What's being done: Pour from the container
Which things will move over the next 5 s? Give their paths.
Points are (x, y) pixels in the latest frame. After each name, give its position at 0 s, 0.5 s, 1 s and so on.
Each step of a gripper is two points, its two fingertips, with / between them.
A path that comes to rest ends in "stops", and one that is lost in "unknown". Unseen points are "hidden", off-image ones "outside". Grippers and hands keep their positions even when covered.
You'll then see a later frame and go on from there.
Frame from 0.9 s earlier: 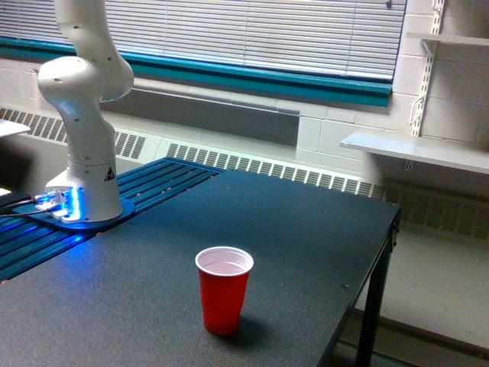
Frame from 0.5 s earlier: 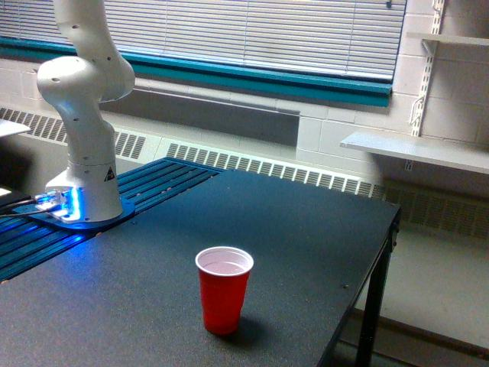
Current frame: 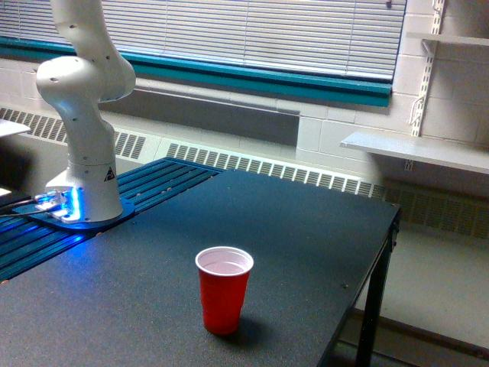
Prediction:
clear plastic container: hidden (341, 0) (304, 38) (268, 81) (238, 122) (218, 149) (204, 168) (193, 183) (188, 194) (181, 203) (180, 210)
brown almonds: hidden (331, 1) (290, 54) (252, 104) (221, 142) (201, 165) (188, 181) (178, 193) (174, 203) (167, 209) (167, 214)
gripper: outside outside (295, 55)/(298, 55) (258, 106)/(261, 106) (231, 140)/(233, 140) (211, 166)/(213, 166) (200, 182)/(202, 182) (188, 195)/(191, 195) (184, 204)/(186, 204) (176, 211)/(179, 212) (176, 217)/(178, 218)

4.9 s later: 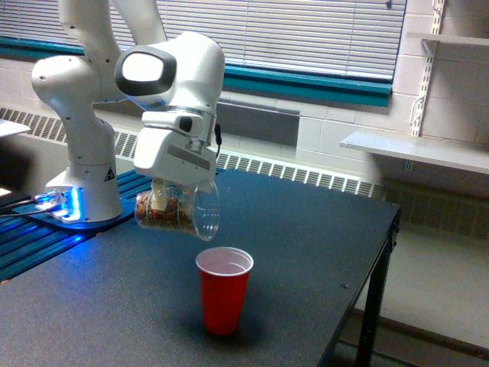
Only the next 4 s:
clear plastic container: (179, 209) (184, 215) (187, 220) (188, 220) (188, 220) (189, 219) (192, 218) (194, 217) (196, 216)
brown almonds: (166, 213) (173, 220) (178, 224) (181, 225) (185, 228) (189, 230) (194, 232) (207, 243) (231, 265)
gripper: (175, 216)/(177, 216) (180, 222)/(182, 223) (184, 225)/(186, 225) (186, 223)/(187, 223) (185, 223)/(186, 224) (185, 221)/(186, 222) (189, 220)/(190, 221) (189, 220)/(190, 221) (193, 219)/(194, 220)

